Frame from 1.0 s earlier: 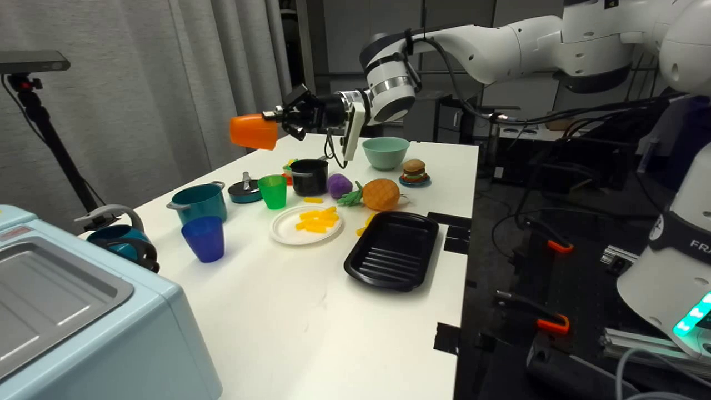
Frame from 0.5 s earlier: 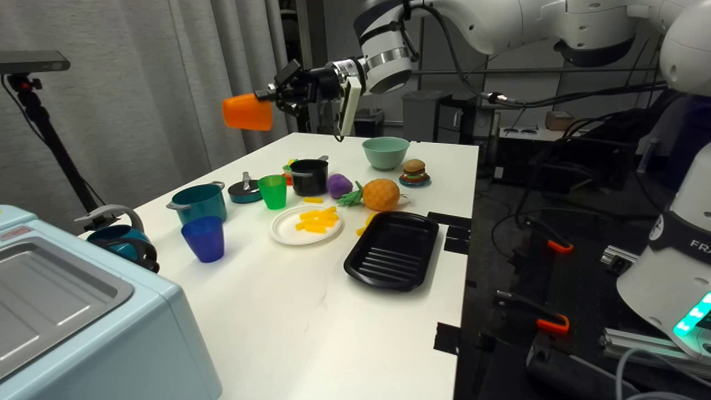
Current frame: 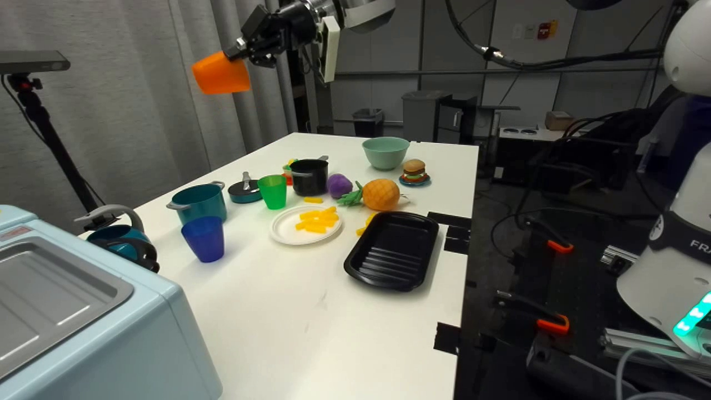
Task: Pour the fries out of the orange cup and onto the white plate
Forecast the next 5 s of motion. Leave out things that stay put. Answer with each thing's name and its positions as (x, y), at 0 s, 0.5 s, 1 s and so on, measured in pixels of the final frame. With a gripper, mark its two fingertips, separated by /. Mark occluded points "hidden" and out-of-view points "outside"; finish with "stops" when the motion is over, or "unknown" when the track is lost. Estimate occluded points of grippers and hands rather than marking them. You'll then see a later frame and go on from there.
orange plastic cup: (221, 73) (190, 93) (184, 160) (210, 205) (234, 219) (259, 232) (271, 239) stops
gripper: (230, 62)/(229, 60) (189, 67)/(188, 66) (177, 157)/(176, 157) (205, 200)/(203, 201) (238, 215)/(237, 216) (256, 227)/(255, 228) (263, 235)/(262, 236) (276, 225)/(262, 234) (267, 191)/(238, 204) (274, 162)/(245, 173) (296, 156)/(266, 167)

